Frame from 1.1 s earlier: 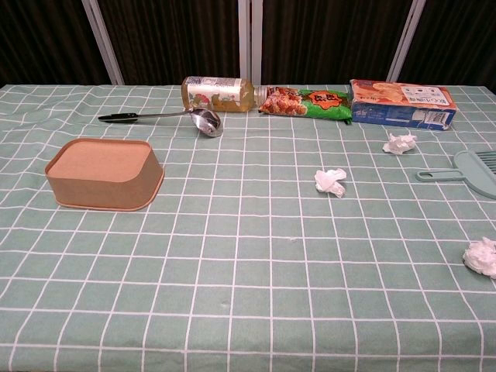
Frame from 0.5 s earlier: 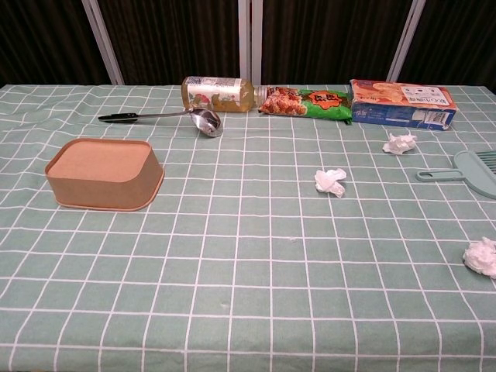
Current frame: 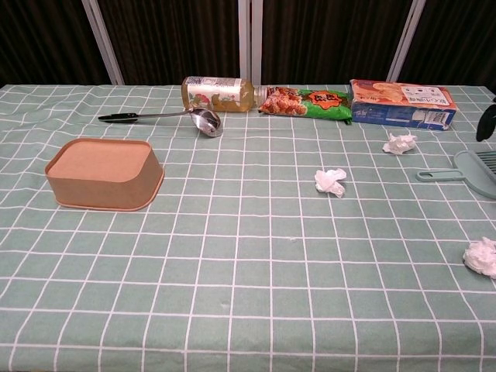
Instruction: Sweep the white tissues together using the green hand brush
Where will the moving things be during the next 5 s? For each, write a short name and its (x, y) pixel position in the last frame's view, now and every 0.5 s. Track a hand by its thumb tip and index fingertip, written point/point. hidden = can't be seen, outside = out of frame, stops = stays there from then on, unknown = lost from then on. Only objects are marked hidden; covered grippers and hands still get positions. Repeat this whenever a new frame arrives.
green hand brush: (474, 174) (474, 174) (474, 174) (476, 164) (457, 129) (408, 123) (369, 141) (351, 146) (428, 142) hidden hidden
crumpled white tissue: (400, 143) (400, 143) (400, 143) (400, 143) (400, 143) (394, 145) (364, 152) (331, 166) (325, 166) stops
crumpled white tissue: (330, 182) (330, 182) (330, 182) (330, 182) (330, 182) (330, 182) (329, 184) (322, 193) stops
crumpled white tissue: (482, 257) (482, 257) (482, 257) (482, 257) (482, 257) (482, 257) (482, 257) (482, 257) (482, 257) (482, 257) (468, 251)
five-fingered robot hand: (494, 164)/(479, 139) (449, 177)/(434, 156) (440, 183)/(428, 166) (440, 170)/(430, 155) (425, 122)/(417, 106) (382, 101)/(377, 87) (343, 117)/(337, 103) (331, 118)/(322, 102) (414, 106)/(405, 89) (477, 143)/(470, 121) (477, 184)/(474, 159)

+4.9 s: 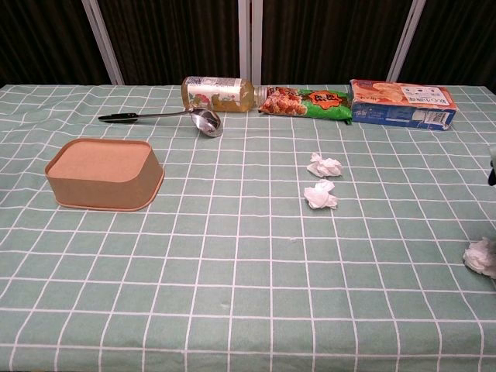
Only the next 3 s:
green hand brush: hidden (420, 186) (343, 163) (339, 137) (466, 137) (467, 182) (461, 190)
crumpled white tissue: (320, 195) (320, 195) (317, 195) (297, 192) stops
crumpled white tissue: (482, 257) (412, 225) (342, 196) (324, 191) stops
five-fingered robot hand: (494, 194)/(492, 165) (399, 146)/(403, 135) (319, 129)/(322, 117) (315, 105)/(317, 92) (429, 133)/(422, 115) (431, 183)/(421, 168) outside

